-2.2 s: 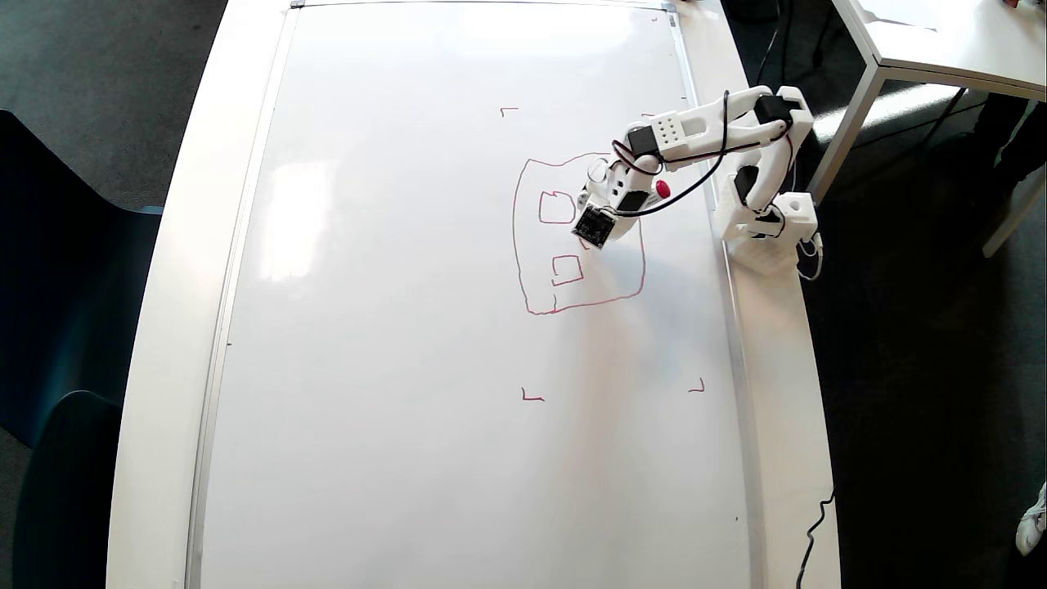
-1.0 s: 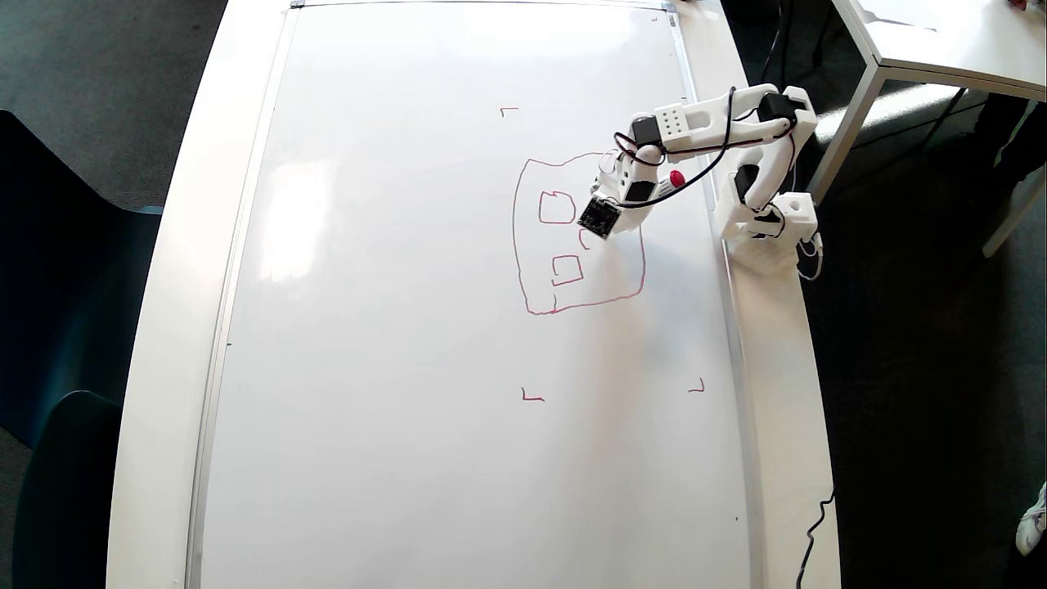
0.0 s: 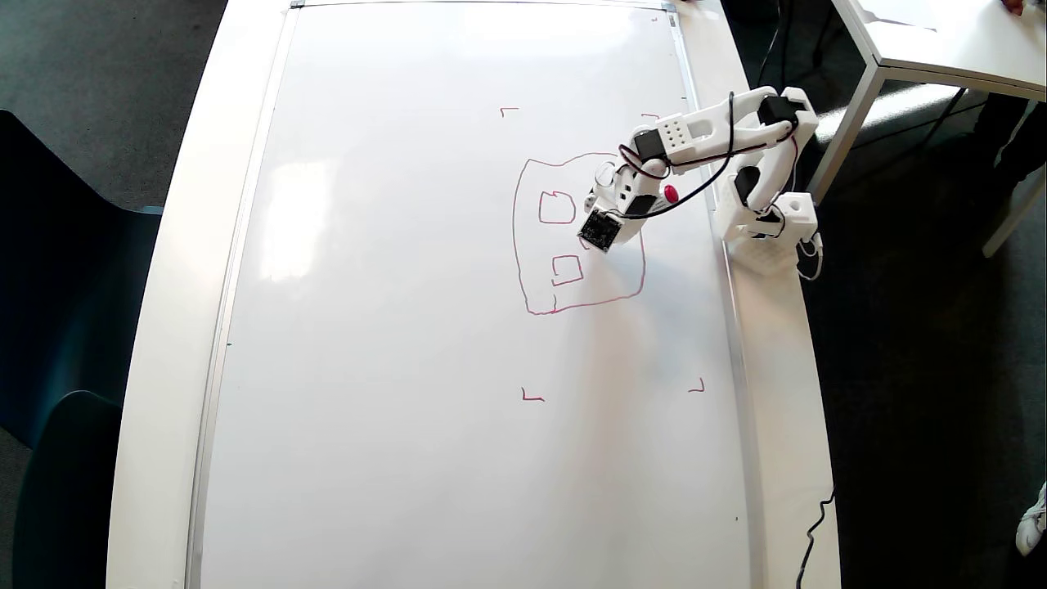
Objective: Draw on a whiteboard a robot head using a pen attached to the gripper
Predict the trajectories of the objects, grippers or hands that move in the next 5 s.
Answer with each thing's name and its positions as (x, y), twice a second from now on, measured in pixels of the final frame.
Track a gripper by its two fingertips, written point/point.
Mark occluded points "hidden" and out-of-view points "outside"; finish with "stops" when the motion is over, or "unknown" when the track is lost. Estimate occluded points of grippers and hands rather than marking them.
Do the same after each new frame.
red marker pen: (636, 211) (634, 213) (632, 213) (627, 203) (602, 194) (578, 196) (566, 205) (562, 215) (560, 222) (553, 223) (537, 219)
gripper: (590, 248)/(590, 248) (590, 251)/(590, 251) (589, 251)/(589, 251) (590, 228)/(590, 228) (552, 217)/(552, 217) (521, 225)/(521, 225) (514, 233)/(514, 233) (517, 249)/(517, 249) (521, 255)/(521, 255) (503, 253)/(503, 253) (493, 253)/(493, 253)

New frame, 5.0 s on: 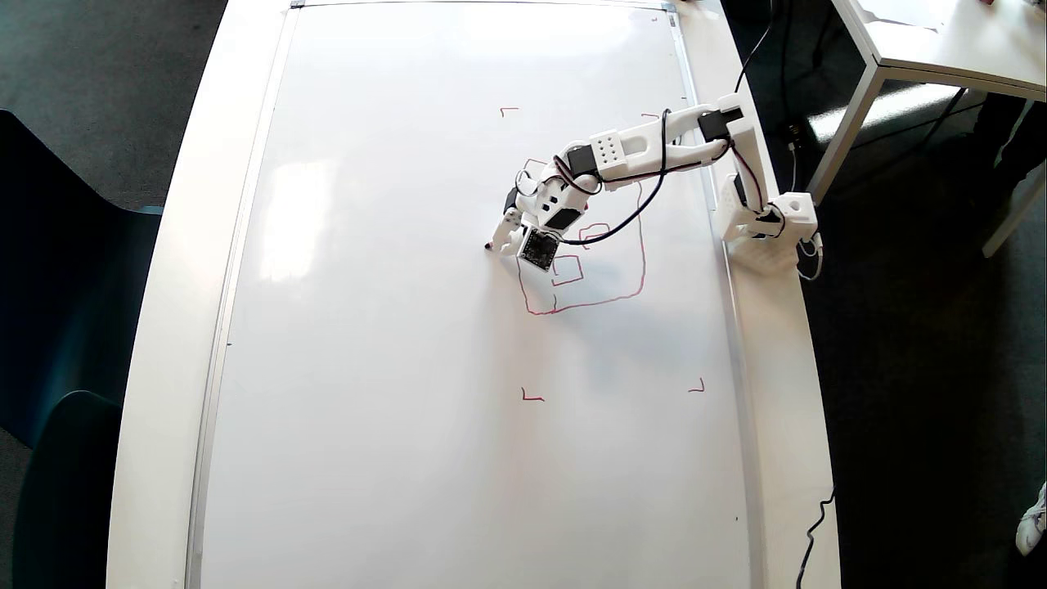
gripper: (493, 253)/(493, 253) (518, 259)/(518, 259) (515, 259)/(515, 259) (501, 249)/(501, 249) (493, 235)/(493, 235) (493, 243)/(493, 243) (492, 268)/(492, 268) (483, 266)/(483, 266) (476, 254)/(476, 254) (481, 244)/(481, 244) (491, 246)/(491, 246)

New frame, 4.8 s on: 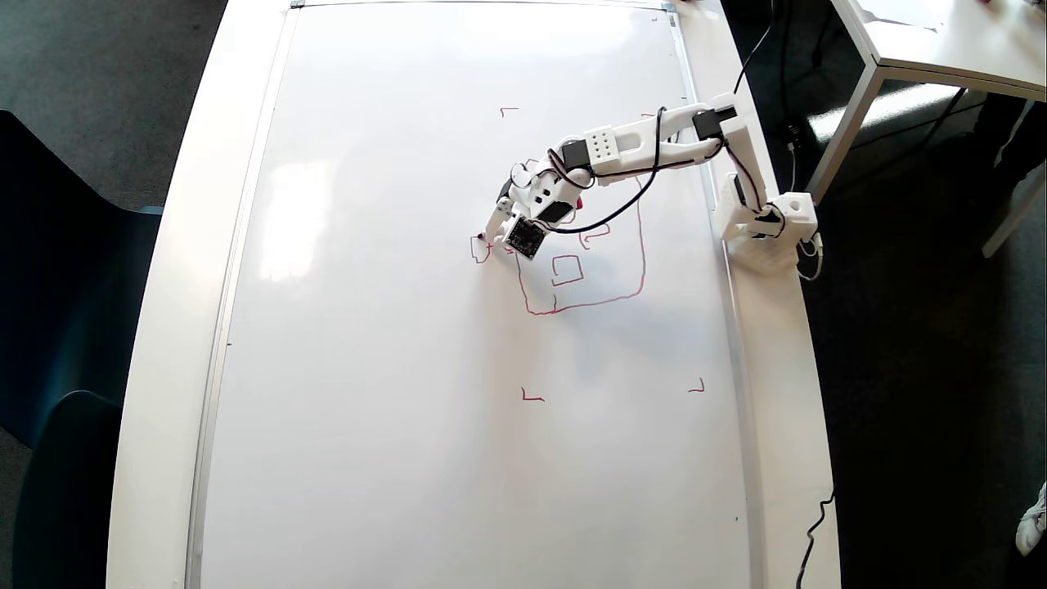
red marker pen: (528, 219) (532, 219) (535, 219) (534, 216) (530, 200) (565, 182) (602, 178) (625, 166) (658, 144) (725, 108) (805, 75)
gripper: (491, 246)/(491, 246) (494, 246)/(494, 246) (499, 251)/(499, 251) (497, 250)/(497, 250) (470, 215)/(470, 215) (516, 211)/(516, 211) (572, 198)/(572, 198) (572, 177)/(572, 177) (599, 139)/(599, 139) (699, 66)/(699, 66) (843, 60)/(843, 60)

